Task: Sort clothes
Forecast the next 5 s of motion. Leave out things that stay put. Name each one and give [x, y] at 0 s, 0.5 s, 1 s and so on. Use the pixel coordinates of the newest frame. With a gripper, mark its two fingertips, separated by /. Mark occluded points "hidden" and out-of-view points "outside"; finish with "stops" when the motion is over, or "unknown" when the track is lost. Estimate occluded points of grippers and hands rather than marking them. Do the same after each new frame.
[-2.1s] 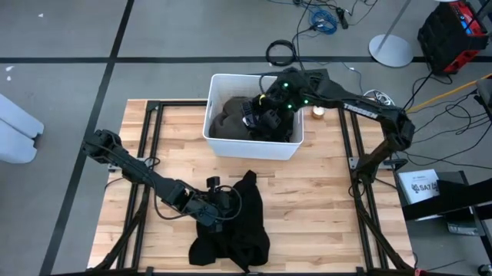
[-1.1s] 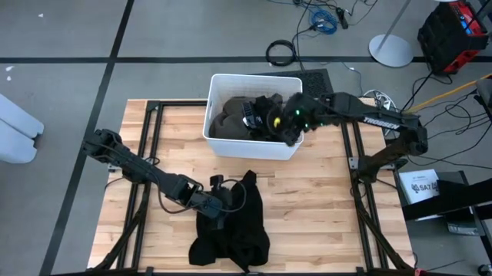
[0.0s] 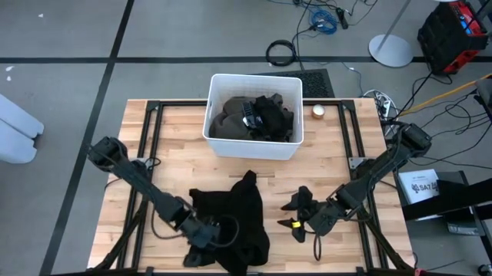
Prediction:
black shirt: [231, 223] [231, 223] [231, 223] [232, 223] [232, 223] [230, 221] [228, 219] [227, 219] [224, 216] [226, 198] [232, 169]
robot's left gripper: [212, 249]/[209, 258] [214, 254]/[211, 264] [228, 239]/[224, 249] [234, 228]/[233, 235] [234, 235]/[234, 235] [213, 204]/[213, 204] [212, 199]/[212, 199] [211, 202]/[211, 202] [210, 209]/[210, 209] [166, 172]/[166, 172] [151, 136]/[151, 136]
robot's right gripper: [279, 222]/[281, 210] [286, 229]/[289, 217] [284, 233]/[287, 221] [286, 235]/[289, 224] [290, 240]/[294, 229] [276, 241]/[277, 228] [274, 240]/[275, 226] [256, 235]/[258, 222] [251, 224]/[251, 224] [268, 163]/[268, 163] [269, 133]/[269, 133]

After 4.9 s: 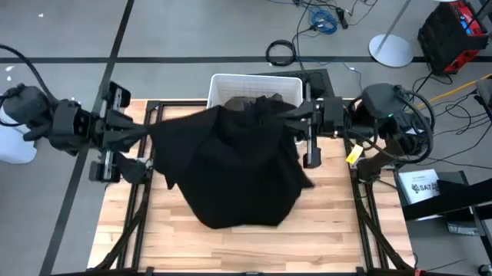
black shirt: [231, 160] [233, 206] [249, 232] [248, 230] [248, 229] [248, 228] stops
robot's left gripper: [154, 131]/[154, 131] [182, 213]/[182, 213] [223, 257]/[223, 257] [218, 213]/[218, 213] [221, 197]/[221, 197] [222, 192]/[222, 194] [224, 184]/[225, 193] [204, 175]/[205, 186] [200, 182]/[202, 193] [201, 188]/[202, 199] [204, 211]/[204, 221]
robot's right gripper: [269, 122]/[269, 122] [285, 216]/[285, 216] [279, 252]/[279, 252] [279, 215]/[279, 215] [287, 190]/[287, 190] [291, 189]/[294, 184] [284, 192]/[292, 181] [291, 195]/[291, 194] [300, 194]/[300, 194] [263, 201]/[263, 201] [236, 210]/[237, 210]

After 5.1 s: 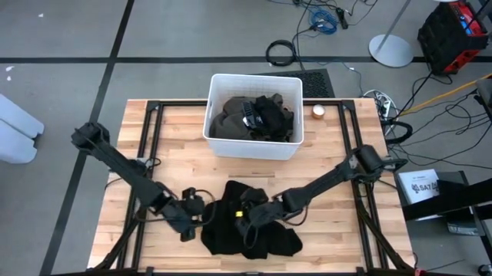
black shirt: [247, 225] [246, 228] [249, 227] [250, 225] [251, 224] [252, 223] [253, 205] [255, 130] [255, 97] [248, 112] [266, 116]
white plastic basket: [254, 117] [254, 117] [254, 117] [254, 117] [254, 117] [254, 117] [254, 117] [254, 117] [254, 117] [254, 117] [273, 120]
robot's left gripper: [204, 213]/[204, 223] [217, 233]/[215, 241] [227, 231]/[225, 236] [237, 229]/[235, 234] [238, 225]/[237, 231] [223, 218]/[222, 224] [213, 209]/[213, 215] [213, 207]/[212, 213] [215, 202]/[215, 208] [220, 191]/[219, 197] [220, 192]/[219, 198]
robot's right gripper: [234, 212]/[235, 211] [227, 228]/[228, 223] [228, 242]/[230, 226] [226, 237]/[227, 221] [227, 228]/[227, 225] [227, 227]/[227, 225] [239, 210]/[239, 208] [267, 118]/[268, 116] [249, 73]/[250, 71] [237, 107]/[238, 105] [259, 116]/[260, 114]

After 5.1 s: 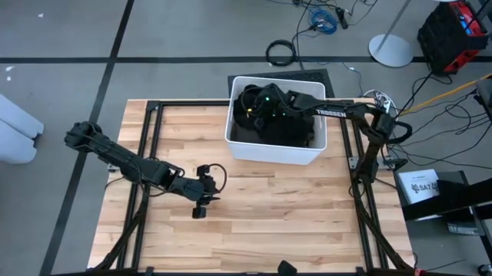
black shirt: [270, 117] [274, 121] [274, 120] [274, 120] [267, 120] [260, 119] [254, 119] [250, 119] [250, 119] [250, 119] [249, 113]
white plastic basket: [277, 120] [279, 123] [279, 123] [279, 123] [272, 123] [264, 123] [257, 122] [254, 122] stops
robot's left gripper: [220, 192]/[220, 198] [220, 193]/[220, 199] [220, 195]/[219, 201] [220, 195]/[219, 201] [220, 195]/[219, 201] [220, 195]/[219, 201] [221, 188]/[221, 193] [223, 184]/[224, 190] [240, 178]/[241, 185] [258, 164]/[259, 170] [264, 157]/[265, 162]
robot's right gripper: [258, 117]/[259, 116] [257, 111]/[264, 102] [279, 108]/[288, 100] [318, 97]/[322, 95] [336, 110]/[336, 110] [331, 120]/[331, 120] [314, 117]/[314, 117] [308, 112]/[308, 112] [308, 107]/[308, 107] [309, 106]/[309, 106] [306, 117]/[306, 117]

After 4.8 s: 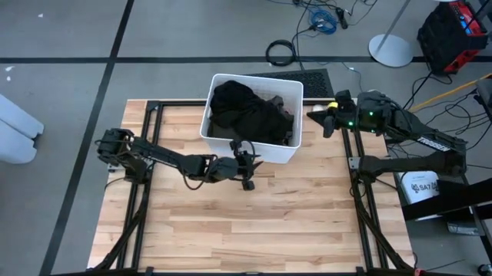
robot's left gripper: [260, 155]/[262, 160] [265, 167]/[264, 174] [226, 152]/[226, 159] [202, 152]/[202, 158] [193, 154]/[194, 159] [192, 155]/[192, 160] [193, 157]/[193, 163] stops
robot's right gripper: [306, 115]/[306, 115] [308, 127]/[308, 127] [309, 156]/[309, 156] [309, 174]/[309, 174] [309, 168]/[309, 168] [306, 170]/[306, 170] [306, 172]/[306, 172] [306, 168]/[306, 168] stops

